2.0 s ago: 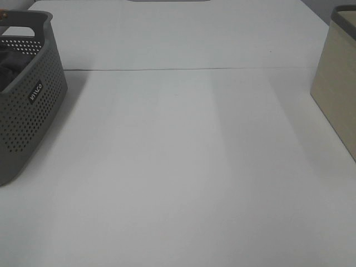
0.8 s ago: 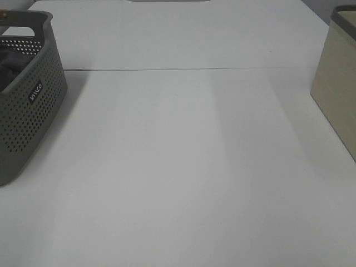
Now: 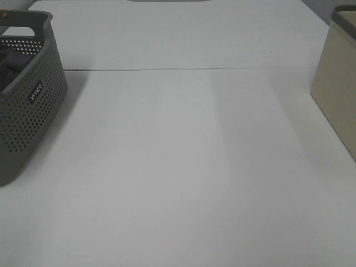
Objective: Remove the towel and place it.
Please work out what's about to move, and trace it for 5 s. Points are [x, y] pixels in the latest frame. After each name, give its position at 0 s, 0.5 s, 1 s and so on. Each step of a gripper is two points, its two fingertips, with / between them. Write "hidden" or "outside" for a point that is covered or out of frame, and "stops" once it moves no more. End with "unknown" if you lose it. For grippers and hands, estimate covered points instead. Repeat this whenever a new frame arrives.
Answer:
dark grey towel: [10, 65] [10, 65] [10, 65] [10, 65] [10, 65] [10, 65] [10, 65] [15, 62] [38, 51] [61, 40] [95, 37]

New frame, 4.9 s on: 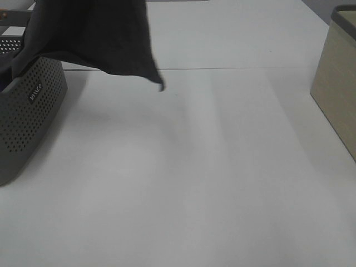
dark grey towel: [89, 34] [112, 45] [136, 49] [148, 53] [152, 60] [161, 66] [183, 64] [199, 59] [217, 61] [192, 53] [177, 53]
right gripper: outside [271, 66]/[298, 55] [231, 74]/[259, 61] [201, 88]/[226, 78] [199, 104]/[216, 97] [213, 107]/[218, 103] [253, 91]/[256, 88] outside outside outside outside

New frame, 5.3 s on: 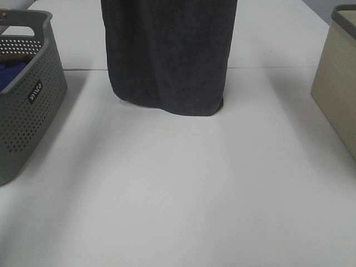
dark grey towel: [168, 53] [162, 44] [166, 40] [177, 39] [191, 41] [186, 48] [182, 58] [179, 70] [190, 108] [192, 155] [190, 186]
left gripper: outside outside outside outside outside outside outside [65, 37]/[70, 37] [61, 123]/[65, 123] [58, 227]/[64, 227] outside
right gripper: outside outside outside outside outside outside outside [296, 14]/[300, 16] [312, 74]/[316, 76] [329, 161]/[334, 164] outside

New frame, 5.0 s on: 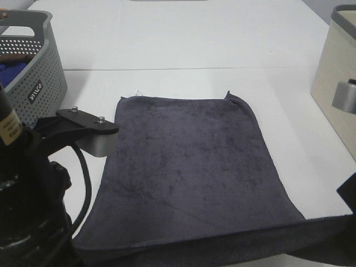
dark grey towel: [190, 186] [195, 192] stops
left gripper: outside outside outside outside outside outside [91, 131]/[130, 150] [69, 98]/[109, 109] [86, 90]/[124, 96] [109, 93]/[144, 94] [109, 103]/[143, 102]
right gripper: outside outside outside outside outside outside [271, 146]/[317, 136] [268, 77]/[312, 75] [261, 66]/[298, 70] [252, 74]/[284, 81] [244, 85]/[273, 91]

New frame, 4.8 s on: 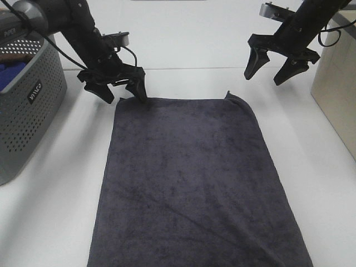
dark grey towel: [195, 192] [195, 192] [195, 192] [195, 192] [195, 192] [195, 190] [194, 184] [193, 177] [192, 170] stops
left gripper: [110, 103]/[144, 102] [108, 104]/[141, 101] [110, 103]/[142, 99] [122, 103]/[152, 98] [141, 106]/[152, 104] [145, 107]/[149, 107] [148, 96]/[152, 95] [152, 79]/[156, 78] [155, 67]/[160, 65] [156, 68]/[160, 65] [156, 73]/[160, 71]
right gripper: [247, 79]/[277, 85] [240, 94]/[267, 99] [230, 98]/[258, 104] [218, 98]/[243, 101] [225, 102]/[234, 103] [230, 101]/[234, 101] [231, 88]/[234, 89] [230, 71]/[234, 72] [230, 58]/[234, 60] [229, 57]/[233, 60] [227, 63]/[231, 66]

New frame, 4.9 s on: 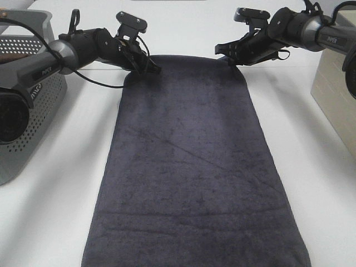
left gripper: [156, 73]/[160, 71] [155, 74]/[160, 71] [156, 73]/[157, 64] [157, 69]/[157, 55] [161, 69]/[162, 55] [162, 69]/[164, 56] [162, 69]/[164, 56] [162, 69]/[164, 56] [162, 69]/[164, 56] [162, 69]/[164, 56] [160, 65]/[165, 54]
right gripper: [228, 63]/[231, 65] [225, 66]/[229, 70] [221, 55]/[225, 64] [219, 44]/[226, 56] [218, 55]/[226, 66] [218, 62]/[227, 70] [220, 60]/[230, 68] [224, 58]/[234, 67] [232, 59]/[243, 69] [225, 55]/[232, 67] [232, 15]/[236, 30]

